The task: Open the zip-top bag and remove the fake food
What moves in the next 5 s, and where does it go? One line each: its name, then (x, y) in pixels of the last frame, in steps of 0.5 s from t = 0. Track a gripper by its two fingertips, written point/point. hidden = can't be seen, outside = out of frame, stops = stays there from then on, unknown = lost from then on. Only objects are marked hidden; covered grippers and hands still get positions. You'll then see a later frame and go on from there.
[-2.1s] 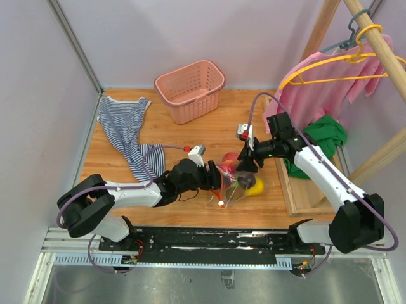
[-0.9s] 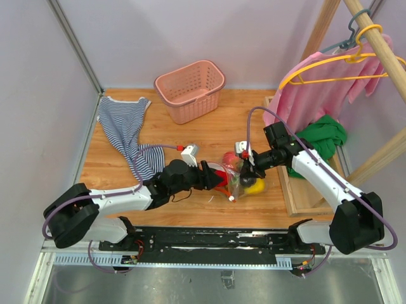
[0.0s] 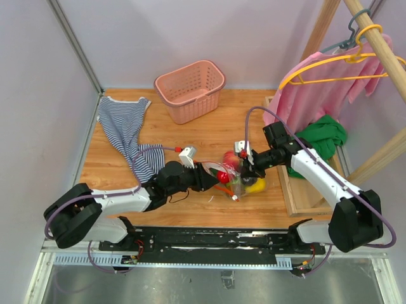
clear zip-top bag with orange zipper: (235, 177) (237, 176) (240, 175) (240, 173) (241, 170) (242, 169) (241, 170) (238, 174) stops
robot's left gripper: (214, 178)/(218, 179) (216, 173)/(226, 174) (219, 173)/(230, 175) (219, 174)/(230, 176) (220, 171)/(231, 173) (224, 170)/(234, 171) (223, 170)/(233, 171) (222, 170)/(231, 172) (220, 174)/(228, 176) (218, 180)/(220, 181) (214, 176)/(220, 178)
robot's right gripper: (239, 176)/(239, 176) (239, 174)/(239, 174) (239, 174)/(239, 169) (238, 158)/(239, 155) (237, 158)/(238, 155) (235, 159)/(236, 155) (235, 161)/(236, 155) (238, 173)/(238, 154) (239, 182)/(237, 164) (240, 177)/(239, 162) (235, 162)/(232, 143)

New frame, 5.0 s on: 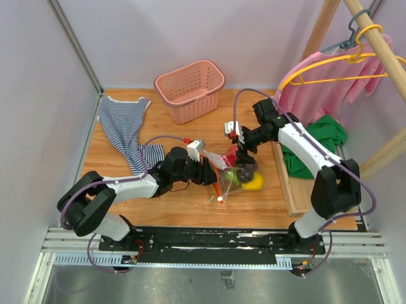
clear zip-top bag with orange zipper: (236, 175) (235, 176) (235, 181) (235, 184) (235, 184) (234, 183) (234, 182) (231, 182) (228, 181) stops
red and yellow fake fruit: hidden hidden hidden (212, 182) (210, 185) (209, 186) (208, 186) (204, 188) (199, 192) (191, 198) (184, 183)
robot's left gripper: (213, 175)/(220, 178) (208, 170)/(219, 173) (209, 174)/(219, 177) (208, 178)/(218, 182) (208, 182)/(218, 187) (207, 185)/(219, 189) (207, 182)/(218, 185) (202, 185)/(213, 188) (195, 193)/(206, 195) (186, 205)/(197, 206) (177, 193)/(189, 192)
robot's right gripper: (235, 163)/(232, 144) (232, 167)/(226, 151) (231, 172)/(225, 164) (227, 172)/(221, 162) (230, 180)/(222, 164) (221, 176)/(217, 165) (220, 176)/(216, 164) (228, 176)/(222, 154) (234, 195)/(224, 173) stops

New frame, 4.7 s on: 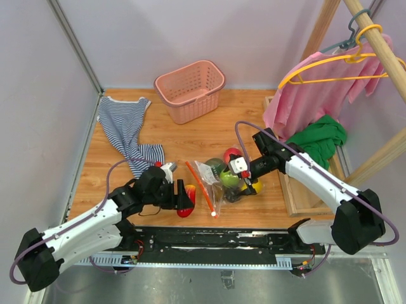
red and yellow fake fruit: (187, 201) (182, 167) (185, 138) (192, 112) (200, 91) (192, 97) stops
robot's left gripper: (182, 205)/(193, 205) (173, 180)/(187, 180) (171, 118)/(186, 122) (174, 67)/(191, 78) (170, 70)/(191, 76) (182, 116)/(198, 119) (188, 137)/(199, 141) (194, 150)/(201, 154) (195, 159)/(201, 167) (190, 177)/(193, 179) (192, 187)/(194, 187)
robot's right gripper: (234, 196)/(224, 173) (235, 194)/(226, 170) (236, 192)/(228, 168) (237, 192)/(229, 168) (239, 189)/(232, 165) (241, 186)/(235, 161) (241, 186)/(236, 161) (241, 186)/(235, 161) (241, 187)/(235, 163) (236, 194)/(228, 170) (224, 202)/(214, 182)

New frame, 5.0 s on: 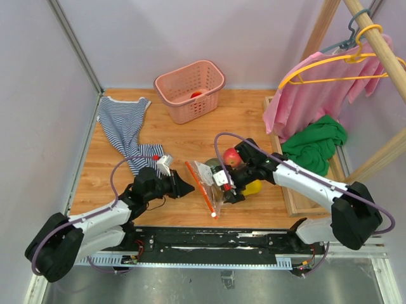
robot's left gripper: (193, 187)/(194, 187) (201, 192)/(202, 193) (205, 189)/(208, 190) (210, 188)/(213, 189) (212, 188)/(216, 190) (212, 190)/(219, 193) (213, 191)/(221, 193) (214, 190)/(223, 193) (212, 192)/(219, 193) (207, 190)/(214, 191) (209, 192)/(219, 193)
robot's right gripper: (223, 202)/(214, 183) (225, 202)/(217, 187) (226, 201)/(219, 186) (227, 199)/(221, 187) (226, 196)/(222, 187) (225, 193)/(223, 189) (224, 192)/(223, 190) (223, 192)/(223, 192) (223, 192)/(223, 191) (222, 190)/(222, 188) (221, 189)/(221, 189)

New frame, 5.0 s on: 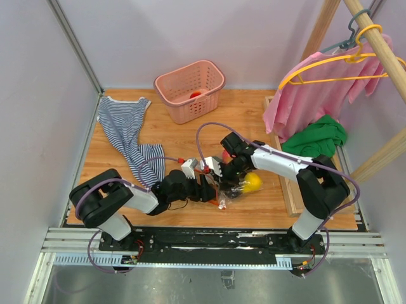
brown fake kiwi: (212, 189) (212, 189) (207, 190) (198, 189) (189, 180) (182, 155) (179, 120) (181, 89) (183, 73) (180, 74) (182, 95)
robot's left gripper: (209, 192)/(219, 193) (210, 191)/(220, 192) (205, 191)/(213, 192) (194, 190)/(201, 190) (185, 181)/(192, 180) (177, 160)/(184, 159) (176, 119)/(183, 118) (176, 88)/(185, 89) (177, 72)/(187, 73) (174, 72)/(184, 74) (171, 81)/(186, 84)
robot's right gripper: (221, 189)/(221, 189) (220, 190)/(220, 190) (219, 189)/(219, 189) (218, 188)/(218, 188) (220, 187)/(219, 184) (224, 194)/(220, 177) (227, 195)/(221, 178) (232, 185)/(228, 165) (237, 175)/(233, 156) (235, 174)/(231, 159) (236, 177)/(232, 163)

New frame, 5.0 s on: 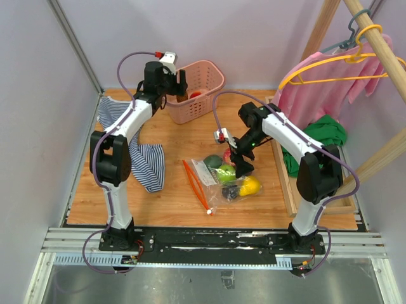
robot's left gripper: (171, 81)/(186, 85) (170, 82)/(186, 86) (170, 82)/(186, 86) (170, 84)/(187, 87) (169, 84)/(187, 89) (171, 126)/(185, 129) (175, 162)/(180, 162) (176, 174)/(179, 174) (174, 181)/(177, 180) (180, 185)/(183, 184) (189, 187)/(192, 187)
robot's right gripper: (236, 177)/(232, 163) (236, 177)/(232, 163) (236, 177)/(232, 163) (236, 177)/(232, 163) (234, 176)/(231, 159) (235, 184)/(231, 165) (226, 186)/(221, 166) (196, 189)/(201, 171) (191, 185)/(202, 169) (197, 177)/(199, 174) (197, 173)/(197, 172)

